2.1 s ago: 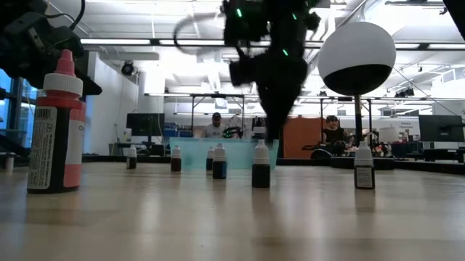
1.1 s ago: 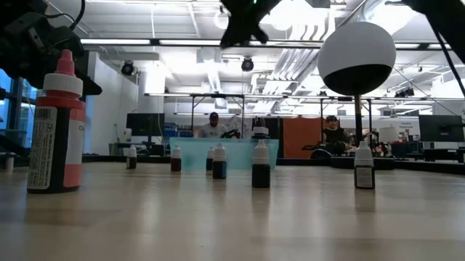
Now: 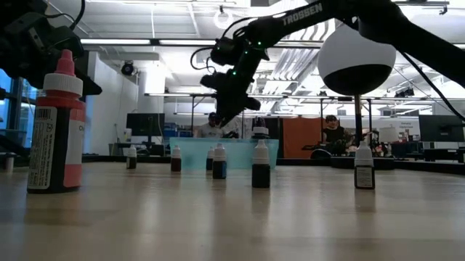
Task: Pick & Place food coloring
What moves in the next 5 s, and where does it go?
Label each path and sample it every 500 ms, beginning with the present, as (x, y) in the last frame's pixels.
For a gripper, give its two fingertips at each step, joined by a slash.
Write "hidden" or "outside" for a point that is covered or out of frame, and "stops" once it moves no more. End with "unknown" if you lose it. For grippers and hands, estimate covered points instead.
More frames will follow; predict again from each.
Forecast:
robot's right gripper: (217, 125)/(220, 126) (232, 141)/(235, 142) (237, 143)/(240, 143) (239, 143)/(242, 144) (233, 142)/(237, 143) (229, 151)/(233, 152) (230, 158)/(234, 158) (229, 159)/(234, 159) (227, 157)/(237, 158) (225, 126)/(235, 128) (216, 57)/(221, 64)

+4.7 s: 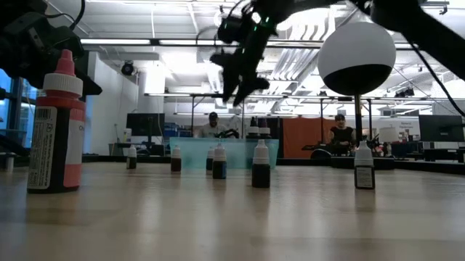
robot's right gripper: (223, 102)/(232, 106) (209, 33)/(212, 44) (168, 45)/(173, 62) (131, 60)/(140, 76) (104, 32)/(114, 53) (91, 54)/(110, 81) (75, 70)/(99, 92) (48, 66)/(78, 91) (6, 92)/(49, 114) (9, 85)/(50, 108) (16, 89)/(41, 103)

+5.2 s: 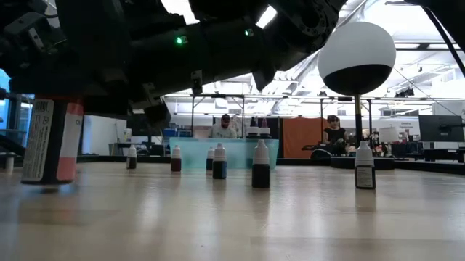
large pink food coloring bottle: (54, 120) (123, 71) (192, 22) (232, 61) (245, 101) (249, 116) (251, 125) (252, 134) (251, 140) stops
robot's right gripper: (19, 83)/(45, 99) (63, 31)/(81, 47) outside/(183, 5) (219, 54)/(225, 57) (229, 93)/(236, 96) (239, 101)/(246, 104) (238, 114)/(245, 118) (240, 127)/(248, 130) (241, 135)/(249, 138) (236, 131)/(247, 135) (236, 105)/(247, 110)

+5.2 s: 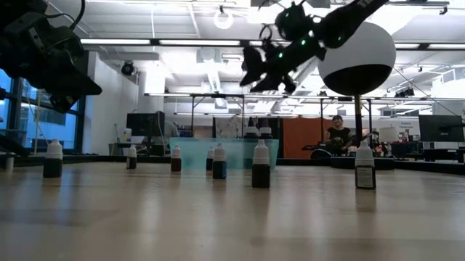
small labeled white-capped bottle: (364, 167) (364, 167) (364, 167) (364, 167) (364, 167) (364, 167) (364, 167) (364, 167) (365, 167) (356, 161) (347, 156)
robot's right gripper: (239, 86)/(249, 91) (252, 46)/(256, 53) (289, 24)/(289, 26) (354, 30)/(353, 30) (325, 24)/(318, 31) (347, 77)/(332, 93) (374, 124)/(352, 136) (376, 150)/(356, 156) (369, 157)/(356, 161) (368, 158)/(357, 160) (354, 159)/(350, 159)

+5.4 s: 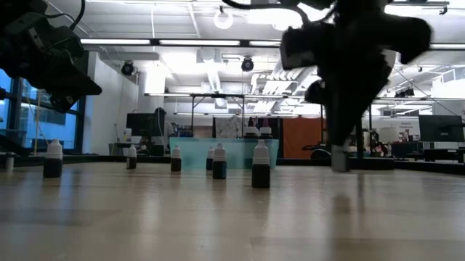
small labeled white-capped bottle: (339, 152) (271, 86) (227, 60) (220, 92) hidden hidden hidden hidden hidden hidden hidden
robot's right gripper: (337, 145)/(334, 146) (259, 79)/(260, 81) (230, 41)/(232, 43) (219, 83)/(220, 84) (213, 123)/(215, 124) (233, 135)/(235, 135) (239, 143)/(241, 143) (242, 151)/(245, 151) (235, 149)/(240, 149) (232, 148)/(241, 149) (225, 121)/(232, 124)

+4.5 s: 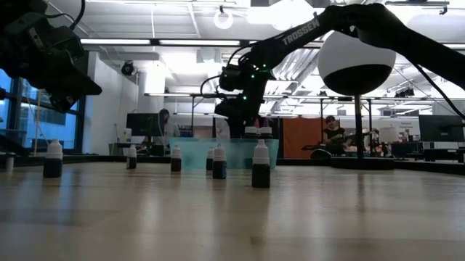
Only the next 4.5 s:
robot's right gripper: (232, 148)/(241, 149) (225, 121)/(232, 124) (224, 77)/(229, 83) (235, 41)/(236, 51) (258, 14)/(255, 30) outside/(236, 14) outside outside/(273, 12) (316, 99)/(307, 111) (282, 147)/(274, 153)

